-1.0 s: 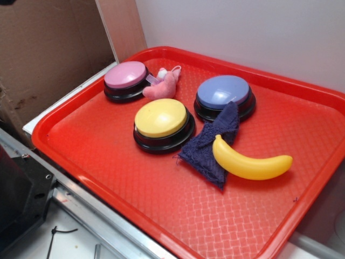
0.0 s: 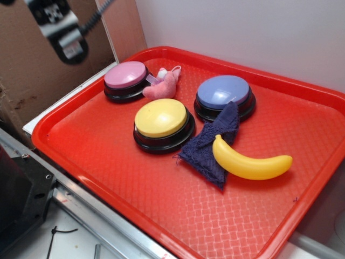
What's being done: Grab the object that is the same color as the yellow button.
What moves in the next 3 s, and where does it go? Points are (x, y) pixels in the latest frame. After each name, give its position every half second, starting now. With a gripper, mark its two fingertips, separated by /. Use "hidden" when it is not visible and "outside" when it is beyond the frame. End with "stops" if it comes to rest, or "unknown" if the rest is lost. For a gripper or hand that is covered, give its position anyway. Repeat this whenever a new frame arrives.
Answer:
yellow toy banana: (250, 163) (250, 163) (250, 163) (251, 163) (253, 160) (183, 89) (85, 21)
robot's right gripper: (69, 28)/(85, 51) (162, 73)/(160, 104) (221, 117)/(216, 153) (254, 148)/(251, 184) (261, 163)/(259, 190) (211, 103)/(218, 125) (104, 30)/(122, 36)

